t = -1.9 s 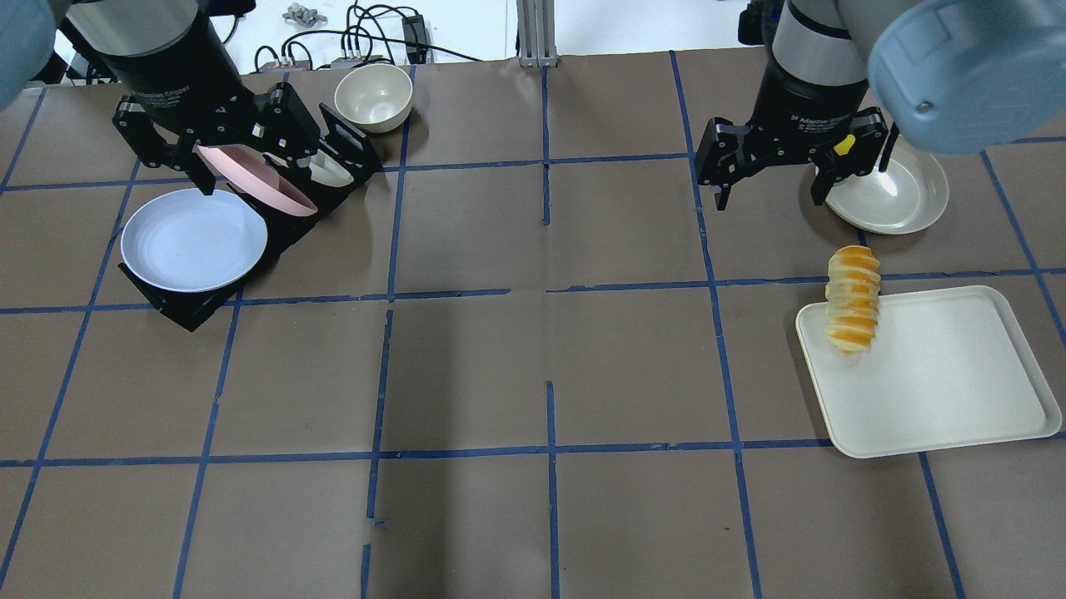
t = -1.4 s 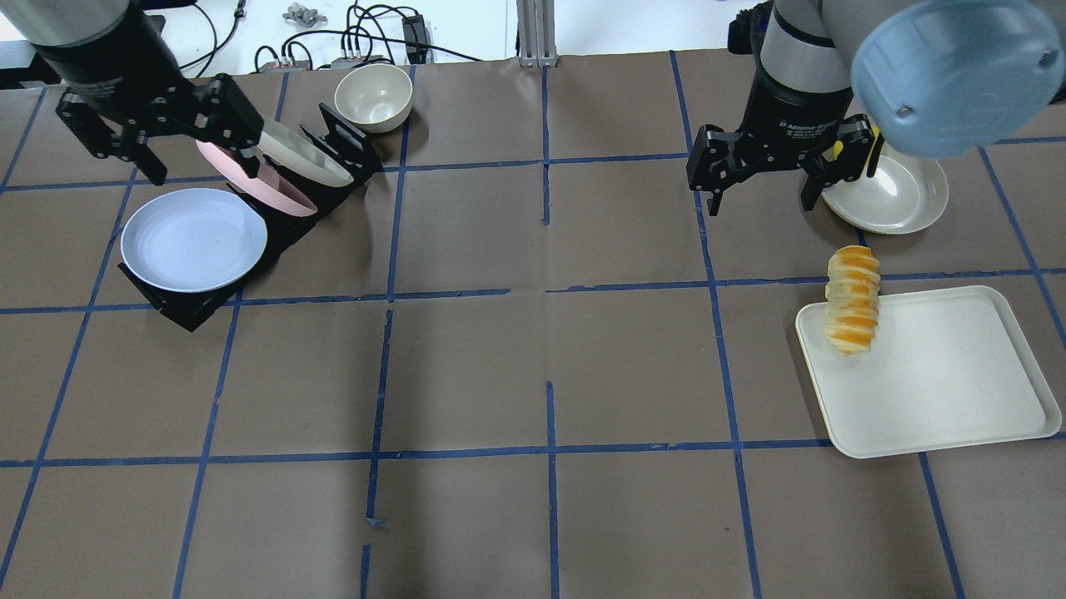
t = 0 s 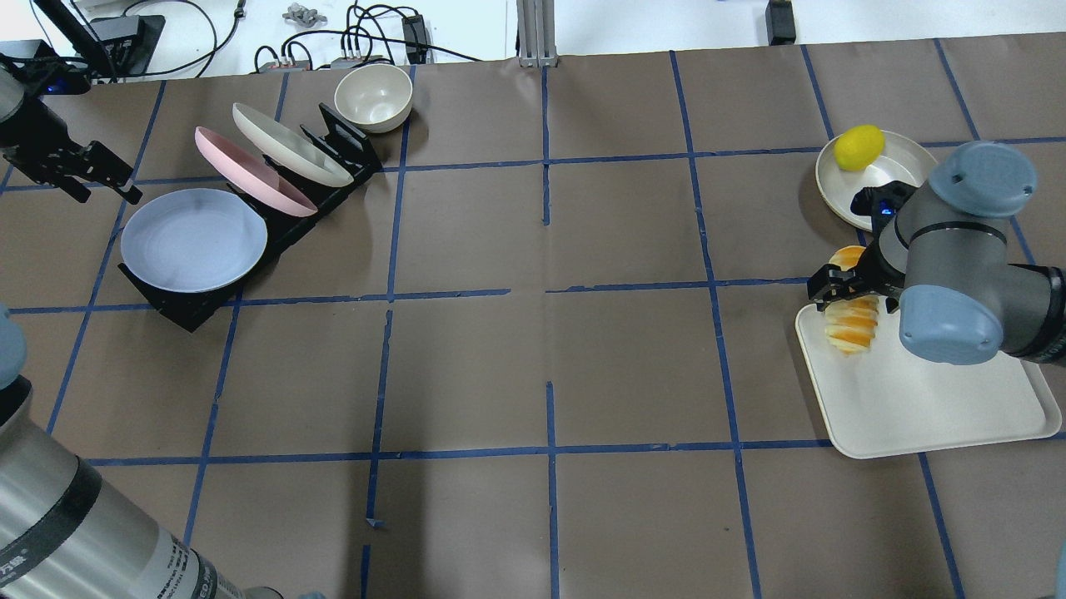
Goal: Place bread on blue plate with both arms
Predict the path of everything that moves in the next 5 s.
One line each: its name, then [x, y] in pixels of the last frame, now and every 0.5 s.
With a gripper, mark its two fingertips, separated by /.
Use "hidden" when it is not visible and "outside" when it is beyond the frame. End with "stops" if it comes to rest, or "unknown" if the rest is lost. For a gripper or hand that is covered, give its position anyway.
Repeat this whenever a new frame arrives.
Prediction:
blue plate: [193, 240] [191, 239] [189, 238] [187, 238] [151, 246] [148, 259] [289, 252] [413, 248] [503, 248] [539, 260] [542, 273]
golden bread loaf: [851, 298] [837, 286] [824, 275] [810, 263] [748, 235] [733, 235] [733, 239] [733, 242] [733, 244] [729, 245] [665, 251]
robot's left gripper: [85, 195]/[134, 196] [115, 218]/[156, 218] [136, 226]/[142, 226] [126, 224]/[127, 224] [80, 228]/[82, 228] [77, 240]/[79, 240] [209, 243]/[211, 243] [354, 227]/[356, 227] [449, 225]/[451, 225] [480, 248]/[482, 248] [470, 243]/[482, 244]
robot's right gripper: [825, 300]/[889, 303] [827, 313]/[878, 316] [851, 299]/[860, 300] [816, 259]/[824, 260] [749, 226]/[757, 226] [735, 224]/[743, 224] [734, 228]/[742, 228] [734, 234]/[742, 234] [734, 236]/[741, 236] [729, 234]/[736, 234] [654, 234]/[661, 233]

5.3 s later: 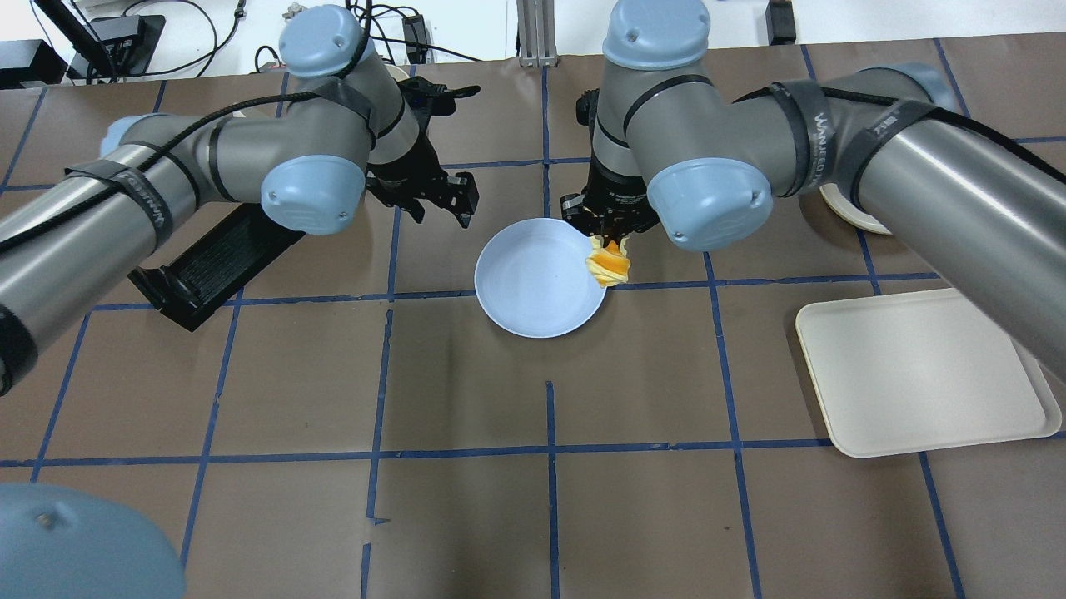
golden bread loaf: [608, 256] [585, 267] [561, 277] stops
robot's left gripper: [428, 219]/[465, 223] [332, 204]/[398, 207] [283, 192]/[357, 196] [234, 189]/[313, 187] [217, 188]/[299, 184] [219, 193]/[301, 188] stops
robot's right gripper: [612, 242]/[619, 242] [573, 259]/[581, 259] [547, 272]/[575, 270] [547, 246]/[608, 244] [606, 218]/[668, 216] [663, 201]/[727, 194] [731, 201]/[803, 192] [758, 205]/[836, 197] [765, 256]/[849, 249] [748, 193]/[832, 189] [743, 176]/[828, 173]

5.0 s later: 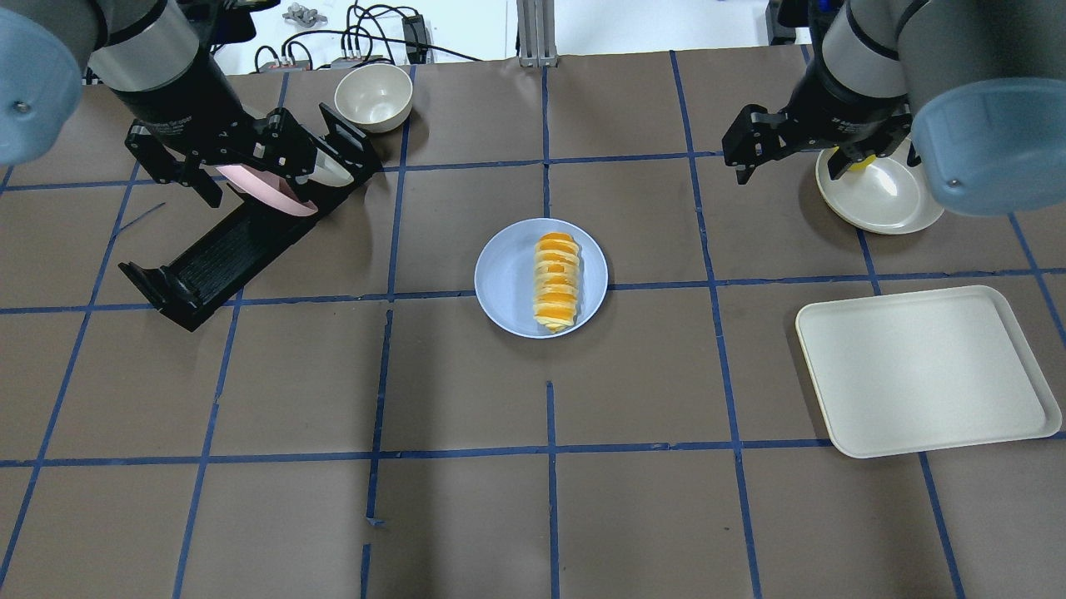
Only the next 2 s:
robot's right gripper: [743, 176]/[828, 172] [739, 192]/[822, 189] stops

